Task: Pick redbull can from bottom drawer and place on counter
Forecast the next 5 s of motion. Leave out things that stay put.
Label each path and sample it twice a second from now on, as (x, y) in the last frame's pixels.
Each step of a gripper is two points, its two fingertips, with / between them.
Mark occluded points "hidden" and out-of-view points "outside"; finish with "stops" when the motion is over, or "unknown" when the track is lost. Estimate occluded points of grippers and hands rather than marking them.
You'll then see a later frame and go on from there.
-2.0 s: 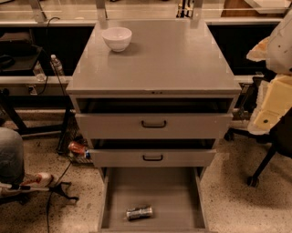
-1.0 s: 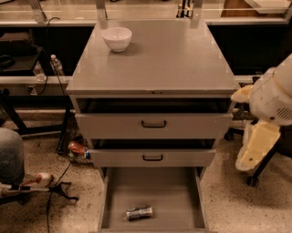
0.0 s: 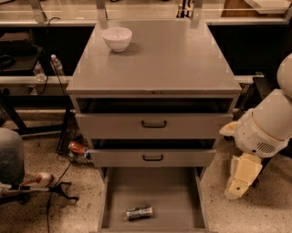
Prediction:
robot gripper: (220, 132)/(229, 197) (215, 137)/(226, 198) (201, 151)/(216, 203) (190, 166)/(200, 215) (185, 168)/(197, 218) (179, 172)/(193, 223) (176, 177)/(192, 227) (169, 177)/(185, 225) (163, 177)/(177, 223) (160, 180)/(173, 224) (158, 180)/(171, 224)

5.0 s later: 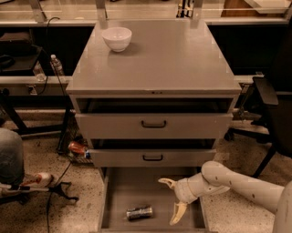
silver and blue Red Bull can: (139, 213) (139, 213) (139, 213) (139, 213) (139, 213) (139, 213) (139, 213) (139, 213) (139, 212) (141, 210) (145, 205)
robot gripper: (158, 180)/(171, 224) (159, 179)/(169, 221) (156, 180)/(165, 219) (153, 182)/(160, 221) (149, 186)/(154, 223) (144, 188)/(150, 225) (141, 191)/(148, 228) (137, 196)/(145, 227) (137, 202)/(141, 221) (139, 204)/(141, 216) (143, 200)/(145, 211)

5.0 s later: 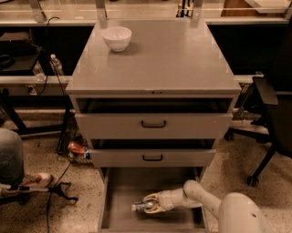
silver and blue Red Bull can: (145, 205) (156, 198) (162, 195) (171, 191) (183, 189) (192, 189) (193, 188) (208, 176) (227, 162) (236, 153) (241, 147)
robot gripper: (143, 200)/(145, 211) (155, 192)/(157, 203) (161, 189)/(163, 201) (170, 185)/(172, 198) (183, 182)/(184, 196) (191, 182)/(192, 196) (192, 182)/(193, 196) (208, 169)/(208, 184) (227, 156)/(226, 170) (237, 146)/(235, 161) (241, 140)/(239, 156)

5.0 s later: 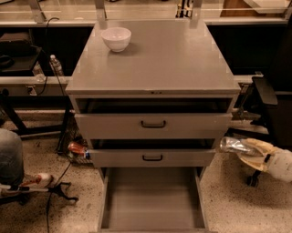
silver and blue Red Bull can: (241, 147) (253, 134) (258, 125) (256, 113) (253, 99) (263, 82) (268, 76) (262, 71) (256, 66) (245, 64) (233, 62)
robot gripper: (241, 140)/(239, 156) (254, 126)/(250, 143) (260, 117)/(255, 134) (256, 105)/(253, 122) (252, 92)/(250, 109) (263, 75)/(261, 92) (267, 69)/(265, 86) (261, 64)/(258, 82) (254, 58)/(252, 77) (242, 56)/(242, 74) (230, 55)/(231, 71)

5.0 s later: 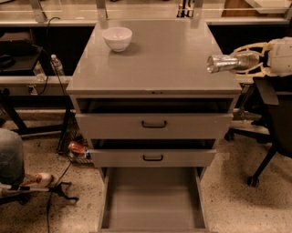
silver and blue Red Bull can: (233, 62) (228, 56) (220, 53) (212, 55) (206, 55) (204, 55) (200, 56) (194, 58) (188, 61) (189, 63) (190, 68)
robot gripper: (230, 55)/(231, 71) (225, 48)/(227, 66) (218, 45)/(220, 63) (209, 45)/(212, 62) (204, 45)/(205, 61) (202, 45)/(202, 61) (198, 46)/(198, 62) (192, 49)/(192, 64) (187, 52)/(188, 66) (190, 47)/(191, 70) (198, 30)/(200, 79)

